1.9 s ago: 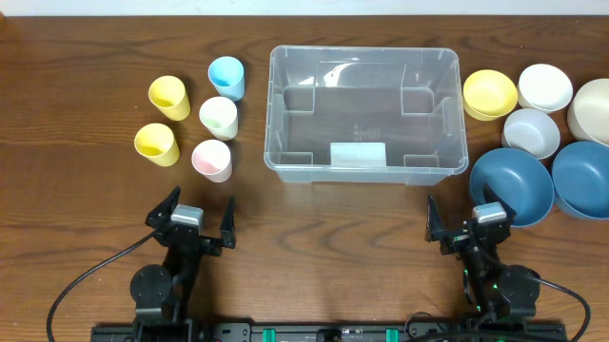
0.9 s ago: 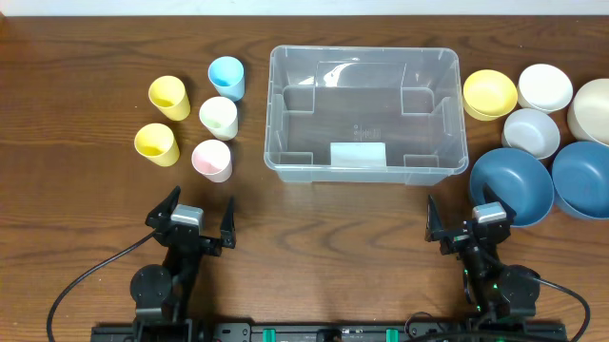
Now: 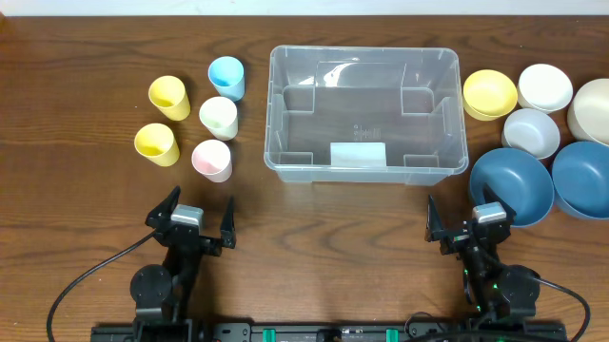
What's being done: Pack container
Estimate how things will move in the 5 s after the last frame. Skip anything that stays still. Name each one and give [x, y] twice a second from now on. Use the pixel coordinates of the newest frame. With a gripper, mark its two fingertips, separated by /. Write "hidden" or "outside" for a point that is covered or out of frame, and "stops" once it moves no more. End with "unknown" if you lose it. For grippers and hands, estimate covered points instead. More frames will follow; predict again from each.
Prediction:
large dark blue bowl: [511, 187] [511, 187] [511, 187] [511, 187] [511, 187] [511, 187] [511, 187] [511, 187] [510, 191] [542, 183] [544, 95]
right gripper: [429, 196]/[485, 185] [431, 194]/[487, 184] [449, 187]/[514, 174] [478, 167]/[556, 158] [521, 139]/[601, 133] [549, 173]/[580, 226] [531, 181]/[550, 232] [524, 197]/[535, 232] [518, 209]/[524, 229] [550, 204]/[556, 220] [560, 124]/[558, 144]

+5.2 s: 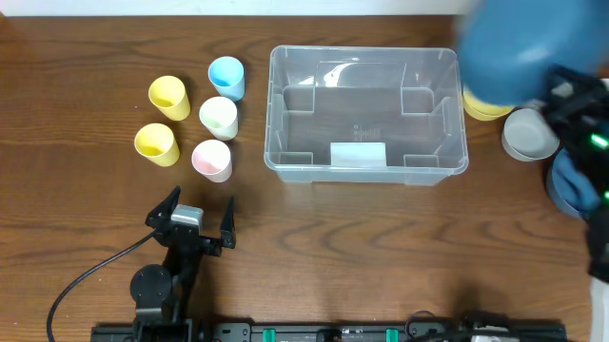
large dark blue bowl: [531, 40] [349, 47] [333, 84] [323, 108] [324, 110] stops
large dark blue bowl: [586, 181] [586, 181] [586, 181] [586, 181] [586, 181] [586, 181] [586, 181] [586, 181] [584, 189] [581, 200] [586, 221]
right gripper: [552, 74]/[544, 95] [383, 63]/[375, 80] [361, 94]/[356, 108] [376, 106]/[377, 123] [444, 90]/[457, 118] [512, 74]/[538, 114] [562, 145]/[575, 195] [592, 180]/[590, 225] [589, 199]/[585, 232] [580, 216]/[576, 237] [592, 231]/[586, 251]

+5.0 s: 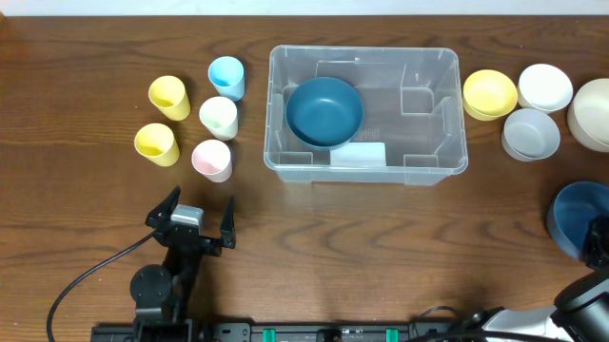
large dark blue bowl: [586, 221] [607, 108] [403, 29] [372, 59] [341, 89] [323, 107] stops
right gripper: [592, 231]/[586, 251] outside [433, 57]/[424, 72] [399, 75]/[396, 88] [366, 92]/[367, 104] [376, 104]/[383, 121] [454, 108]/[466, 138] [531, 112]/[548, 156] [581, 116]/[598, 165] [589, 121]/[599, 160] [596, 125]/[599, 157]

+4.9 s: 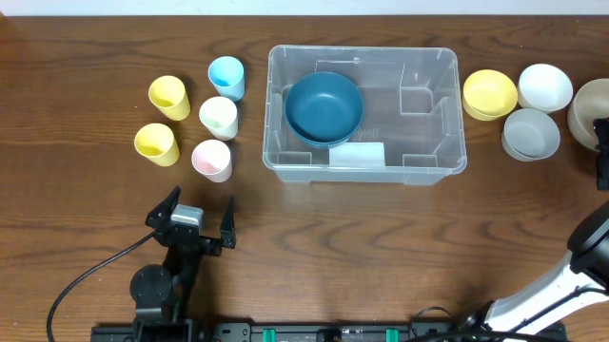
large cream bowl: [599, 115] [602, 132] [605, 149] [579, 145] [437, 55] [358, 43] [321, 83] [324, 104] stops
right gripper: [596, 125]/[599, 157] outside outside outside [419, 28]/[412, 44] [394, 46]/[388, 62] [352, 76]/[348, 92] [332, 91]/[363, 105] [459, 43]/[490, 66] [524, 105]/[557, 144] [526, 136]/[553, 175]

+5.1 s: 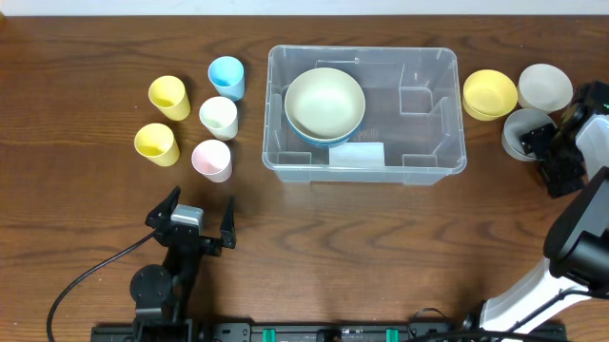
small grey bowl: [530, 135] [534, 150] [544, 137] [522, 47] [419, 54] [404, 77] [394, 95] [393, 108] stops
right gripper: [523, 141]/[549, 179] [536, 150]/[550, 178] [552, 138]/[557, 158] [534, 65]/[537, 83] [436, 65]/[432, 78] [416, 79]/[414, 91] [400, 91]/[407, 104] [390, 100]/[414, 117] [400, 60]/[433, 79] [444, 65]/[478, 91] [496, 85]/[529, 120]

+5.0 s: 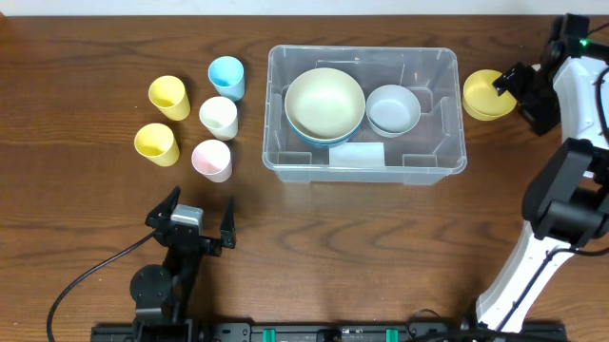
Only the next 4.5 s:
small yellow bowl: [489, 95] [490, 101] [507, 101] [502, 77] [432, 50] [401, 64] [394, 82] [396, 108] stops
right gripper: [496, 85]/[529, 120] [491, 102]/[512, 127] [516, 99]/[522, 117] [514, 78]/[519, 96] [443, 55]/[442, 69] [413, 66]/[412, 77] [405, 76]/[411, 89] [403, 75]/[431, 95] [442, 52]/[479, 74] [575, 61]/[605, 91]

